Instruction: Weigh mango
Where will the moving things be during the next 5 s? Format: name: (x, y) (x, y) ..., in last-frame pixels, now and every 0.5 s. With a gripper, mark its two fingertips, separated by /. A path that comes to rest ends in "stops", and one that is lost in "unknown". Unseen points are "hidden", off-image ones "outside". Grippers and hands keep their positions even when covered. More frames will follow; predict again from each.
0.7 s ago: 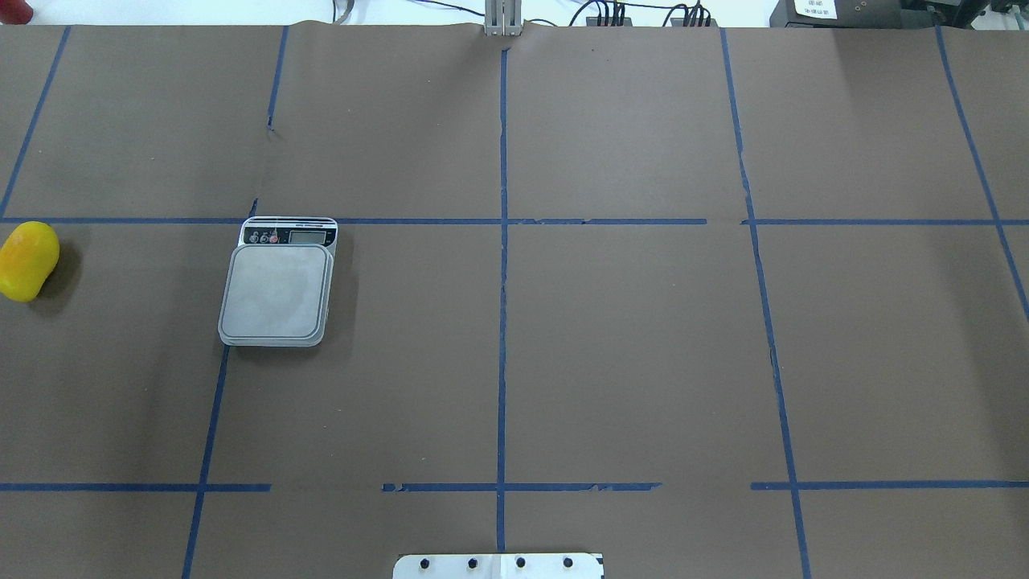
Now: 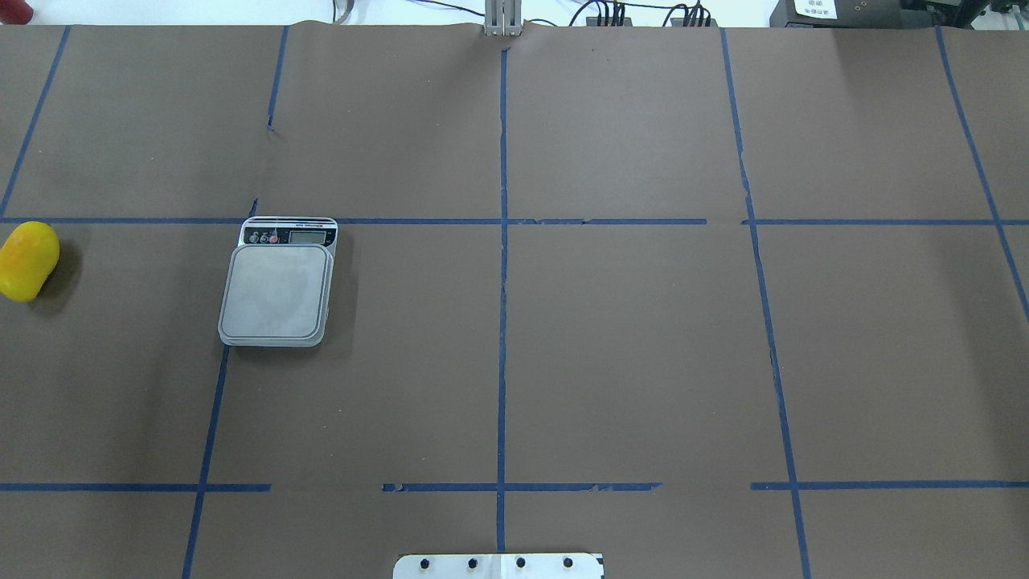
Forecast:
yellow mango: (27, 261) (27, 261) (27, 261) (27, 261) (27, 261) (35, 255) (54, 243) (100, 205) (196, 246) (243, 276) (254, 279)
robot's left gripper: outside outside outside outside outside/(26, 254) (14, 269)/(63, 277) (51, 264)/(83, 270) (95, 217)/(131, 220) (189, 258)/(225, 259) (239, 291)/(274, 295) (251, 297)/(285, 301)

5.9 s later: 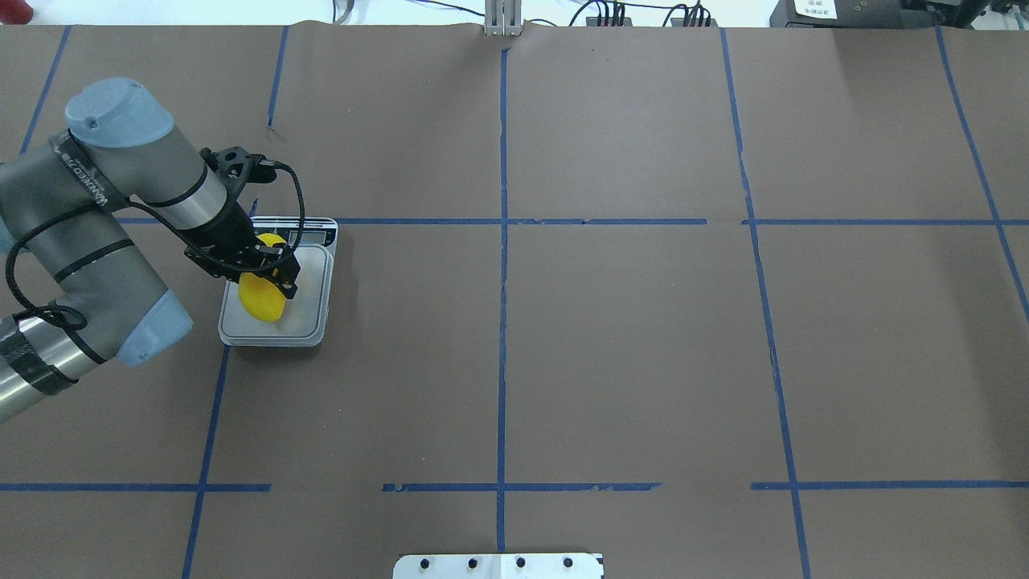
robot's left gripper: (257, 288)/(291, 292) (246, 278)/(293, 285) (154, 209)/(209, 216) outside outside outside outside outside outside stops

